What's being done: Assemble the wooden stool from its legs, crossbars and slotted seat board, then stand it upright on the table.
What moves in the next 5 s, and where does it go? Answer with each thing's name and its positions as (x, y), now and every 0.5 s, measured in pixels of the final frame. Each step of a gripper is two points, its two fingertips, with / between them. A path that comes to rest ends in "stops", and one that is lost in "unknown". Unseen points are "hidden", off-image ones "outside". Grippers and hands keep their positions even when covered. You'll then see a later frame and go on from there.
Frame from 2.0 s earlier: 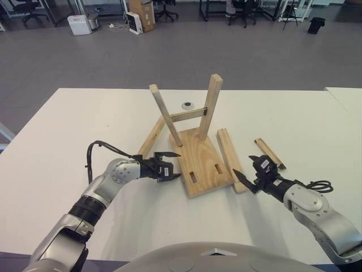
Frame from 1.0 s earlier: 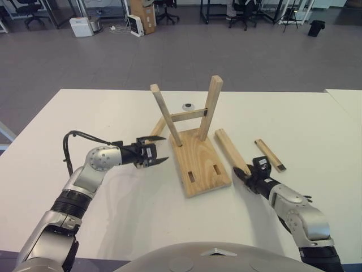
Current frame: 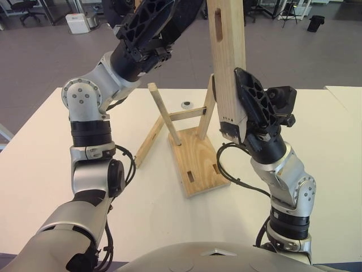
slotted wooden leg with black tape: (228, 46) (218, 55) (208, 63) (196, 58) (208, 65) (206, 66) (269, 26) (247, 118) (242, 151) (243, 153) (244, 155)
left gripper: (199, 0)/(191, 0) (195, 1)/(193, 1) (191, 3)/(195, 2) (195, 8)/(199, 5) (207, 20)/(210, 18) (204, 24)/(207, 22) (194, 39)/(197, 38) (142, 10)/(139, 10) (127, 29)/(125, 30) (132, 76)/(133, 79) (137, 124)/(141, 128)
right gripper: (236, 68)/(213, 76) (228, 78)/(206, 85) (219, 88)/(198, 95) (225, 89)/(219, 99) (199, 118)/(213, 113) (197, 117)/(209, 114) (250, 63)/(255, 64) (242, 140)/(247, 139) (250, 157)/(255, 156) (268, 142)/(272, 142) (285, 127)/(289, 128)

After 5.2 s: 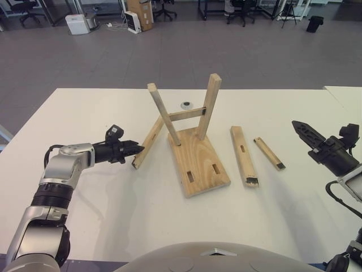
slotted wooden leg: (150, 140) (148, 140) (141, 138) (142, 139) (144, 158) (147, 170) stops
short wooden crossbar: (270, 154) (269, 154) (268, 154) (268, 154) (268, 154) (268, 154) (256, 133) (242, 107) (227, 81) (204, 87) (186, 104)
left gripper: (139, 143)/(145, 148) (137, 146)/(142, 150) (127, 151)/(131, 152) (134, 154)/(136, 154) (138, 181)/(141, 183) (120, 169)/(122, 170) (132, 141)/(135, 142) (152, 110)/(158, 113) (173, 80)/(181, 84) (183, 73)/(189, 73) (169, 84)/(175, 84)
right gripper: (292, 121)/(295, 122) (292, 119)/(295, 120) (286, 120)/(290, 120) (282, 125)/(285, 125) (279, 128)/(283, 129) (280, 137)/(294, 138) (264, 124)/(279, 122) (243, 104)/(256, 98) (221, 84)/(233, 74) (197, 92)/(207, 80) (197, 96)/(208, 84)

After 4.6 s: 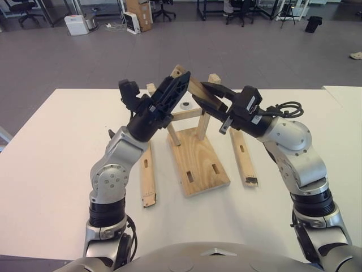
slotted wooden leg: (148, 172) (148, 172) (148, 172) (147, 172) (143, 172) (135, 171) (128, 169) (124, 169) (124, 169) (127, 168) (122, 161)
short wooden crossbar: (199, 90) (182, 108) (166, 126) (153, 146) (145, 170) (135, 155) (125, 140) (121, 139) (121, 148) (124, 149) (118, 145)
left gripper: (184, 73)/(190, 72) (166, 87)/(171, 87) (147, 101)/(152, 102) (136, 121)/(141, 122) (136, 150)/(140, 152) (127, 136)/(132, 138) (117, 123)/(123, 124) (115, 123)/(120, 124) (116, 132)/(122, 134) (118, 134)/(124, 135) (111, 133)/(117, 135)
right gripper: (192, 95)/(201, 82) (198, 97)/(210, 84) (204, 99)/(218, 86) (205, 106)/(220, 93) (200, 122)/(212, 109) (198, 124)/(212, 112) (197, 126)/(211, 115) (198, 128)/(212, 117) (200, 128)/(214, 118) (198, 130)/(211, 119) (197, 131)/(210, 120)

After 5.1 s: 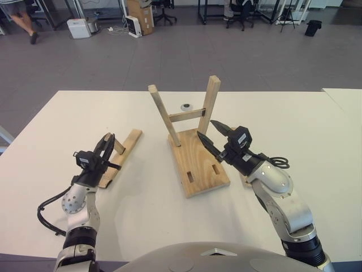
slotted wooden leg: (120, 158) (128, 152) (129, 168) (130, 168) (131, 167) (132, 167) (132, 167) (134, 168) (128, 120) (158, 3) (249, 48)
short wooden crossbar: (115, 144) (126, 133) (129, 148) (129, 148) (129, 148) (127, 147) (125, 147) (130, 148) (116, 98) hidden (203, 20)
left gripper: (109, 133)/(114, 134) (120, 117)/(126, 118) (125, 133)/(131, 134) (122, 145)/(132, 148) (118, 157)/(133, 162) (122, 166)/(139, 174) (122, 170)/(138, 178) (122, 175)/(134, 181) (115, 131)/(129, 135) (140, 20)/(159, 25) (191, 86)/(201, 100)
right gripper: (197, 131)/(210, 120) (193, 131)/(206, 121) (193, 130)/(207, 120) (193, 131)/(207, 120) (193, 131)/(207, 120) (193, 132)/(207, 121) (192, 132)/(206, 122) (192, 132)/(206, 122) (203, 114)/(218, 106) (268, 31)/(273, 34) (291, 2)/(266, 20)

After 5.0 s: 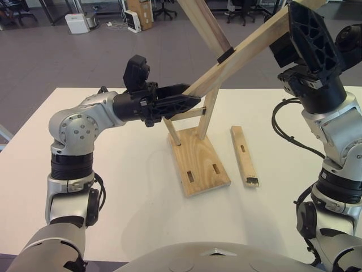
wooden stool seat with two legs attached: (194, 142) (194, 142) (194, 142) (197, 138) (196, 136) (196, 136) (194, 133) (195, 129) (199, 131) (204, 135) (208, 139)
slotted wooden leg: (249, 48) (252, 61) (239, 114) (235, 136) (235, 134) (232, 132) (233, 130) (238, 131) (242, 135) (247, 139) (251, 144)
short wooden crossbar: (203, 20) (202, 28) (203, 106) (203, 137) (204, 137) (202, 136) (204, 137) (209, 137) (213, 141) (216, 148) (218, 154)
left gripper: (191, 86)/(201, 100) (195, 95)/(205, 110) (187, 157)/(195, 170) (187, 168)/(196, 181) (186, 165)/(193, 179) (186, 165)/(193, 178) (185, 165)/(193, 178) (186, 170)/(195, 182) (188, 173)/(198, 185) (190, 176)/(201, 188) (192, 178)/(204, 190)
right gripper: (291, 2)/(266, 20) (269, 29)/(260, 35) (239, 98)/(239, 91) (228, 128)/(229, 116) (230, 128)/(230, 116) (227, 125)/(226, 113) (231, 128)/(228, 114) (240, 134)/(235, 120) (243, 147)/(239, 131) (244, 162)/(243, 145) (245, 177)/(247, 158)

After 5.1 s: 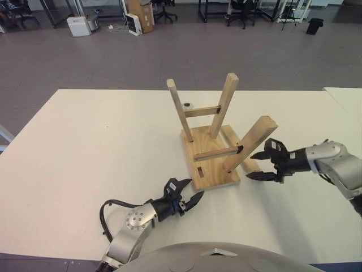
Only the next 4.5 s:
slotted wooden leg with black tape: (243, 152) (242, 152) (242, 151) (281, 64) (222, 33) (204, 44) (186, 57) (181, 55) (143, 52) (156, 135)
short wooden crossbar: (218, 154) (217, 154) (217, 154) (218, 153) (218, 153) (218, 153) (218, 153) (218, 153) (218, 153) (210, 153)
left gripper: (192, 180)/(204, 191) (184, 179)/(195, 190) (175, 178)/(186, 189) (134, 60)/(143, 64) (178, 3)/(179, 4) (177, 7)/(170, 2) (187, 12)/(176, 6) (172, 10)/(165, 6) (110, 15)/(105, 16) (157, 114)/(163, 121)
right gripper: (245, 175)/(250, 158) (244, 170)/(253, 159) (243, 166)/(255, 160) (276, 93)/(296, 91) (229, 80)/(244, 69) (218, 92)/(231, 79) (213, 108)/(224, 94) (229, 100)/(239, 88) (303, 59)/(312, 60) (230, 169)/(242, 163)

